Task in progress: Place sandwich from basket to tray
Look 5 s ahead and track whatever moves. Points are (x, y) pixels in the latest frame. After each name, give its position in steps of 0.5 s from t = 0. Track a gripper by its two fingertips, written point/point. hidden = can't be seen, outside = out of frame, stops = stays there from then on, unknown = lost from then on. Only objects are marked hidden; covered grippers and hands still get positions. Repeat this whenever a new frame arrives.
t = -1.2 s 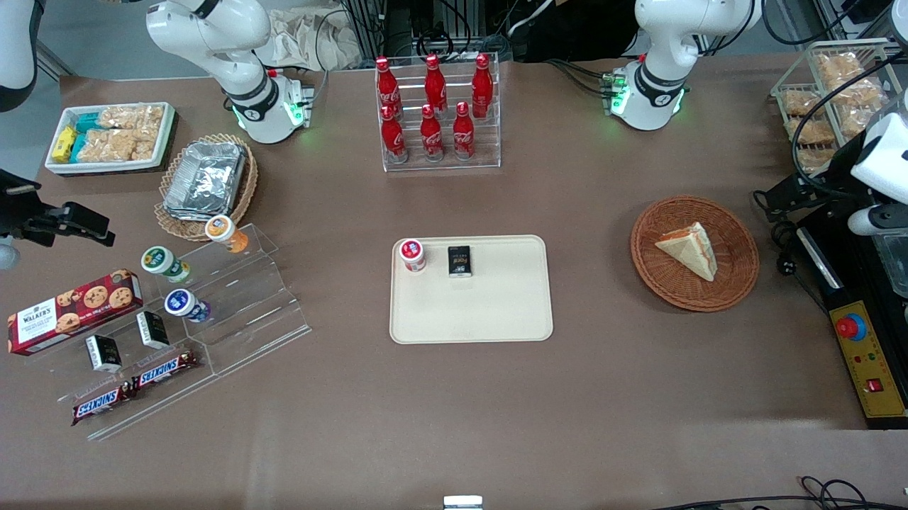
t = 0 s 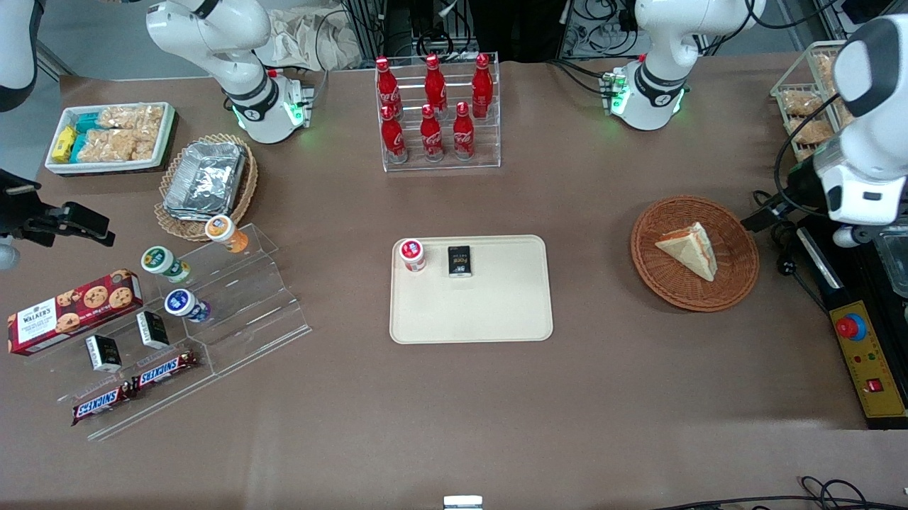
triangular wrapped sandwich: (691, 248) (691, 248) (691, 248) (691, 248) (691, 248) (692, 248) (700, 255) (727, 235) (651, 257) (567, 281) (542, 292)
gripper: (748, 227)/(782, 199) (713, 243)/(735, 213) (698, 249)/(715, 219) (697, 252)/(711, 222) (695, 253)/(709, 222) (690, 248)/(697, 230) (696, 250)/(700, 241) (723, 228)/(730, 222) (653, 217)/(662, 214) (556, 256)/(564, 254) (537, 277)/(546, 275)

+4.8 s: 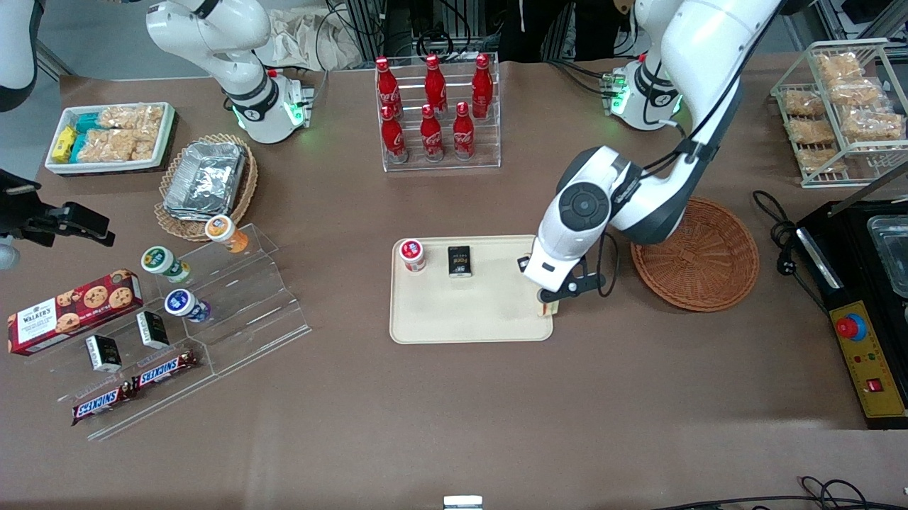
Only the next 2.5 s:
gripper: (540, 270)/(548, 267) (531, 279)/(539, 277) (523, 283)/(549, 278) (521, 295)/(561, 284) (583, 280)/(627, 259) (683, 216)/(741, 206)

